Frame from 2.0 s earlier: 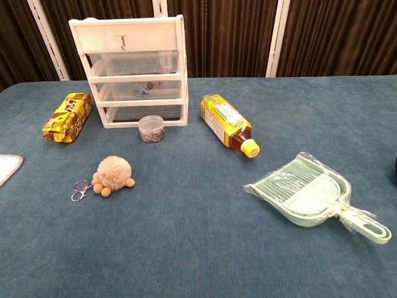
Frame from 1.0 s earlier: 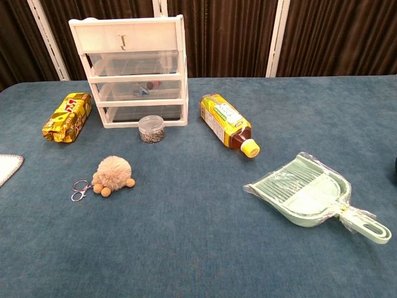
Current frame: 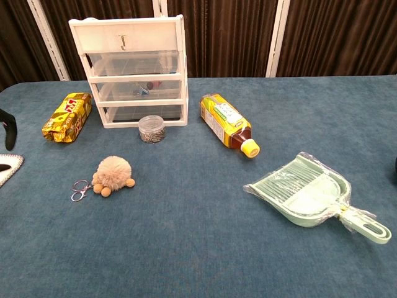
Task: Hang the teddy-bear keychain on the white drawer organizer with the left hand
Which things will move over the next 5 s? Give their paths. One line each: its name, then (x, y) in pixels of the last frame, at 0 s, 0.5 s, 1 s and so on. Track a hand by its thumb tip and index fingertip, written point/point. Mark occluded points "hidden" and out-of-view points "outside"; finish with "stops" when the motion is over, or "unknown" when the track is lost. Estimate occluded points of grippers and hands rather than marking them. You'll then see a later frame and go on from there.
fluffy teddy-bear keychain: (110, 176) (110, 176) (110, 176) (110, 176) (110, 176) (110, 176) (110, 176) (109, 176) (107, 177) (106, 176) (106, 167)
left robot hand: (10, 167)/(9, 149) (45, 184)/(44, 170) (64, 192)/(63, 181) (74, 194)/(72, 187) (78, 193)/(75, 185) (78, 194)/(75, 187) (81, 193)/(77, 188) (80, 192)/(76, 188) (78, 191)/(74, 186) (81, 173)/(77, 170) (88, 142)/(85, 139)

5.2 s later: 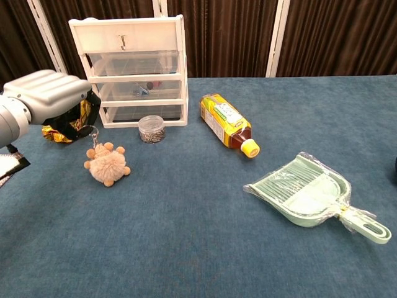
fluffy teddy-bear keychain: (106, 161) (117, 124) (124, 93) (127, 80) (130, 79) (132, 78) (134, 75) (132, 73) (126, 74) stops
left robot hand: (92, 129)/(89, 126) (105, 87)/(102, 83) (115, 54)/(112, 51) (121, 43)/(118, 40) (128, 42)/(125, 39) (133, 40)/(130, 37) (134, 37)/(131, 34) (131, 35)/(128, 31) (120, 36)/(117, 33) (120, 36)/(117, 33) (117, 39)/(114, 36)

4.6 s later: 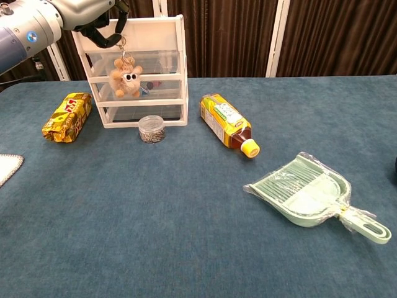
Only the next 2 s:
fluffy teddy-bear keychain: (125, 74) (125, 74) (129, 82) (131, 85) (131, 85)
left robot hand: (120, 37)/(117, 34) (116, 40)/(113, 36) (113, 52)/(114, 39) (117, 42)/(119, 21) (55, 18)/(57, 3)

